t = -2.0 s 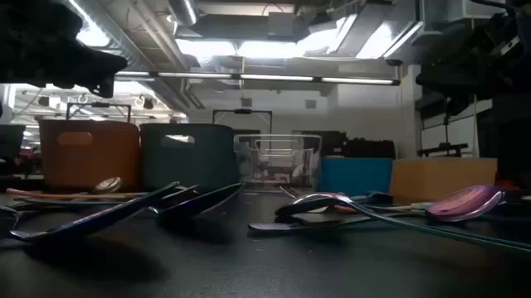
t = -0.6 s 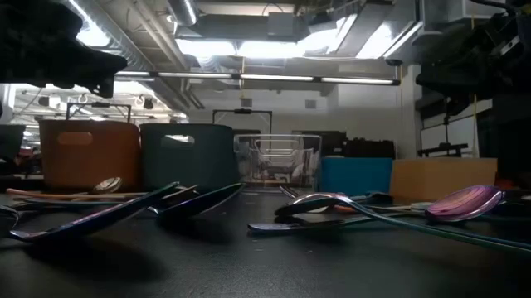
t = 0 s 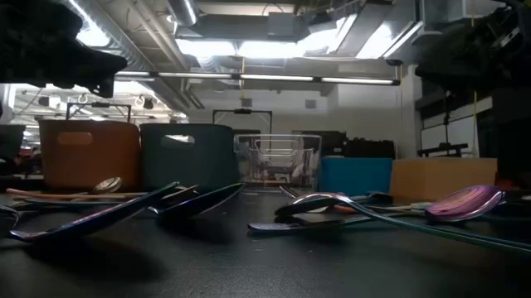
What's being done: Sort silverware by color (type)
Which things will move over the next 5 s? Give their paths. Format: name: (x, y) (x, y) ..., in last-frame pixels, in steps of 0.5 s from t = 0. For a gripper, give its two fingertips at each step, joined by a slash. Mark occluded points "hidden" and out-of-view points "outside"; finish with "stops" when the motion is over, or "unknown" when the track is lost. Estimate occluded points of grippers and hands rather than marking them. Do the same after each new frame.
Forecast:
fork with orange handle: (318, 201) (318, 201) (318, 201) (318, 201) (318, 201) (318, 201) (318, 201) (318, 201) (318, 201) (323, 201) (329, 202)
robot's right gripper: (419, 69)/(417, 72) (425, 34)/(413, 54) (430, 14)/(417, 37) (393, 3)/(384, 21) (362, 44)/(351, 55) (359, 95)/(342, 103) (363, 149)/(342, 150) (371, 195)/(349, 191) (374, 212)/(352, 205) (370, 211)/(357, 208) (365, 211)/(362, 210)

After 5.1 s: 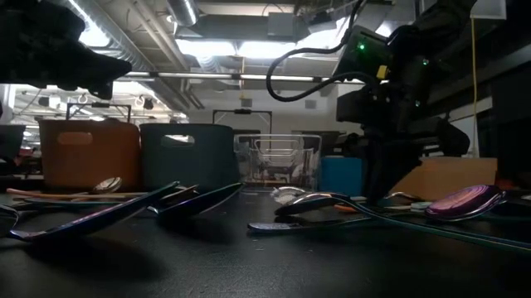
spoon with pale blue handle: (353, 199) (352, 159) (350, 119) (359, 81) (386, 46) (417, 55) (426, 106) hidden hidden hidden hidden
robot's right gripper: (364, 210)/(363, 210) (360, 201)/(360, 201) (342, 139)/(342, 139) (362, 83)/(362, 83) (384, 51)/(384, 51) (409, 53)/(409, 53) (408, 116)/(408, 116) (412, 152)/(412, 152) (420, 168)/(420, 168) (421, 174)/(422, 174) (419, 174)/(423, 174)

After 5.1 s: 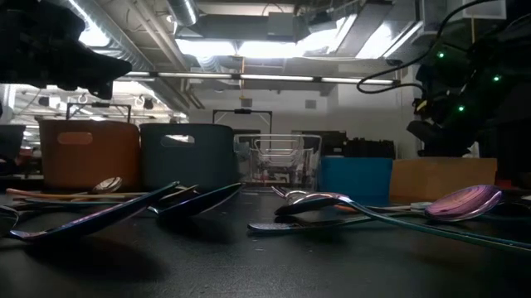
robot's left gripper: (130, 68)/(130, 68) (136, 62)/(135, 62) (142, 70)/(137, 60) (143, 35)/(138, 22) (154, 40)/(153, 25) (150, 66)/(153, 49) (77, 135)/(90, 125) (72, 174)/(86, 170) (71, 195)/(86, 193) (74, 195)/(90, 193) (87, 194)/(103, 191)

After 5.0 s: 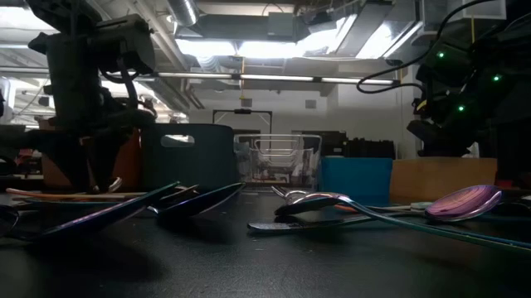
spoon with pink-orange handle: (78, 193) (77, 193) (70, 193) (89, 186) (125, 175) (177, 136) (193, 70) (174, 55) (141, 89) hidden hidden
robot's left gripper: (87, 194)/(103, 191) (83, 194)/(96, 192) (79, 194)/(81, 194) (89, 193)/(89, 193) (147, 174)/(147, 174) (199, 129)/(199, 129) (207, 51)/(207, 50) (177, 43)/(177, 43) (144, 88)/(144, 88) (121, 121)/(121, 121) (116, 138)/(116, 138)

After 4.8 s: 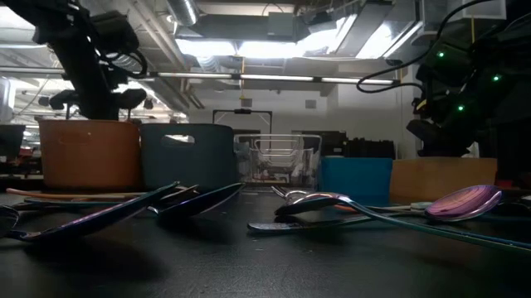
robot's right gripper: (418, 174)/(422, 174) (418, 174)/(423, 174) (418, 174)/(423, 174) (418, 174)/(423, 174) (415, 170)/(420, 170) (388, 122)/(390, 125) (416, 86)/(412, 93) outside/(529, 127) outside outside outside

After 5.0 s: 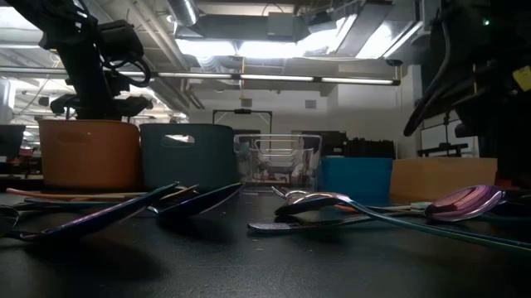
dark metallic spoon: hidden hidden hidden hidden hidden hidden (516, 86) (519, 124) hidden hidden hidden

